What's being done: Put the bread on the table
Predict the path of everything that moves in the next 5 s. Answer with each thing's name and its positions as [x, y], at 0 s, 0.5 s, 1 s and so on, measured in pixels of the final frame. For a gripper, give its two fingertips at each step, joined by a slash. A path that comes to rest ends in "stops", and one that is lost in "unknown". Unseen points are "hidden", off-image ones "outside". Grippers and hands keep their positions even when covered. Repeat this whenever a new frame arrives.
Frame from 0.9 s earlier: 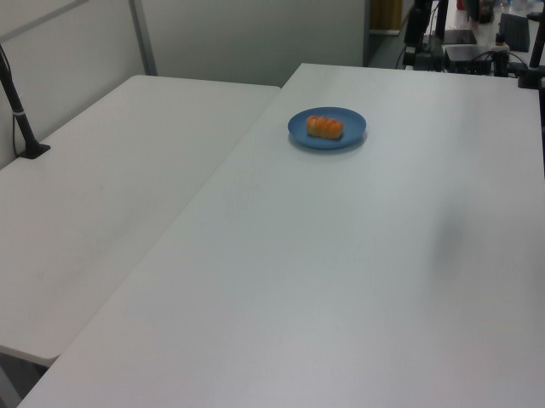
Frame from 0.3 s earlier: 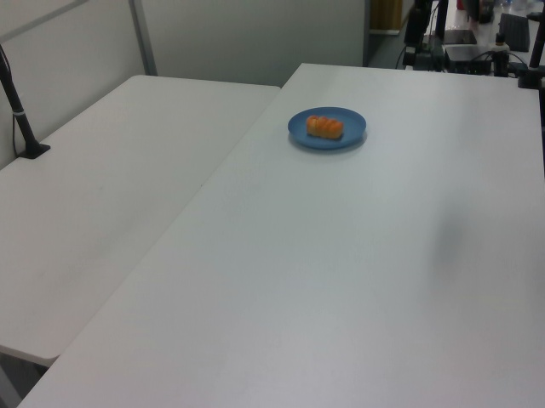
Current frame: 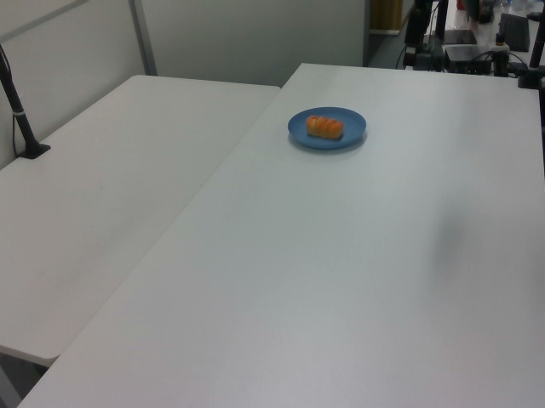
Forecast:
golden bread roll: [325, 127] [325, 127] [325, 127] [325, 127] [325, 127] [325, 127] [325, 127] [325, 127] [325, 127] [325, 120] [330, 86]
gripper: [414, 54]/[408, 66] [412, 61]/[406, 73] [391, 56]/[385, 70] [375, 59]/[368, 73] [356, 70]/[347, 83] [344, 82]/[334, 96] [336, 98]/[324, 113] [331, 114]/[319, 129] [331, 123]/[324, 136] [328, 123]/[323, 131] [330, 86]/[325, 93]

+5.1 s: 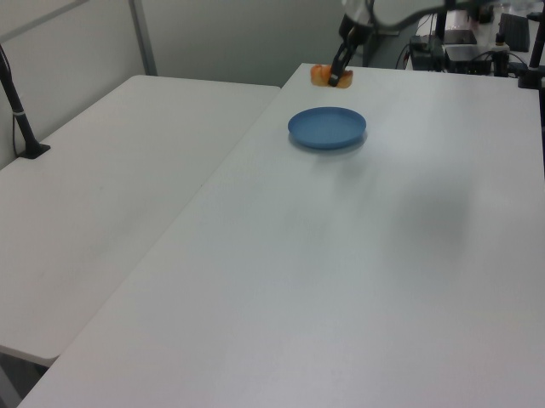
golden bread roll: [331, 76] [359, 88] [390, 128] [421, 215] [428, 281] [421, 327] [423, 333] stops
gripper: [337, 78]/[332, 85] [365, 88]/[363, 95] [395, 128]/[396, 137] [430, 212]/[436, 225] [429, 280]/[435, 296] [425, 321]/[429, 340] [424, 328]/[430, 348] [420, 306]/[429, 345] [400, 232]/[398, 267] [410, 137]/[393, 160] [439, 63]/[417, 76]

